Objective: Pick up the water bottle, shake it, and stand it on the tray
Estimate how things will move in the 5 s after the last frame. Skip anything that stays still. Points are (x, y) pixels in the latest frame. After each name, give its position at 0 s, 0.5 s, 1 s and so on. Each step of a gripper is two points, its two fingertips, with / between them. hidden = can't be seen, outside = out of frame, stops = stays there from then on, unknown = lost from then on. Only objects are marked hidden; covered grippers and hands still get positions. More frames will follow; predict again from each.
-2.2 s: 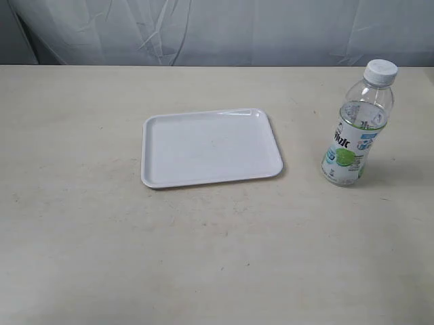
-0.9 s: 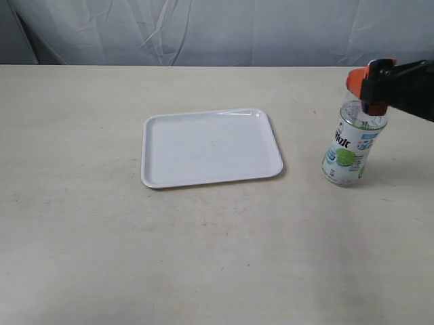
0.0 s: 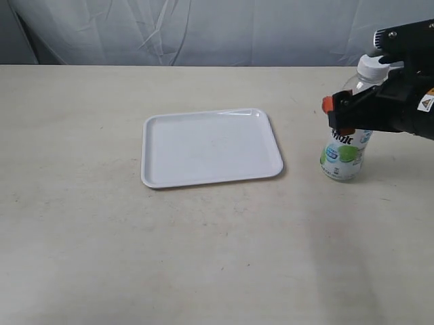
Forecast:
clear water bottle with white cap: (354, 122) (355, 122) (355, 108) (349, 64) (280, 44) (231, 73) (206, 101) (181, 91) (198, 81) (213, 90) (209, 100)
robot's right gripper: (327, 105)/(386, 89) (342, 96)/(402, 87) (335, 119)/(383, 113) (328, 52)/(377, 43) (220, 80)/(261, 63) outside (215, 78)/(257, 55) (217, 68)/(262, 52) (189, 66)/(234, 46) (189, 89)/(225, 72) (188, 100)/(224, 85)

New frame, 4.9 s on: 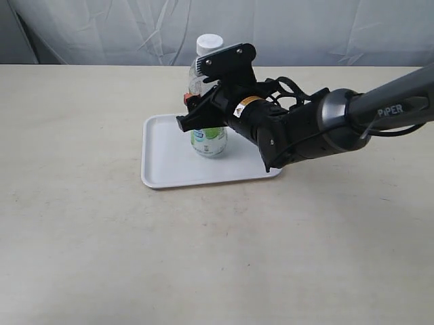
robot's right gripper: (188, 99)/(224, 83) (190, 100)/(227, 86) (187, 104)/(225, 86) (178, 96)/(229, 70) (174, 19)/outside (192, 62)/(257, 16) (226, 110)/(231, 107) (232, 31)/(239, 28) outside outside outside

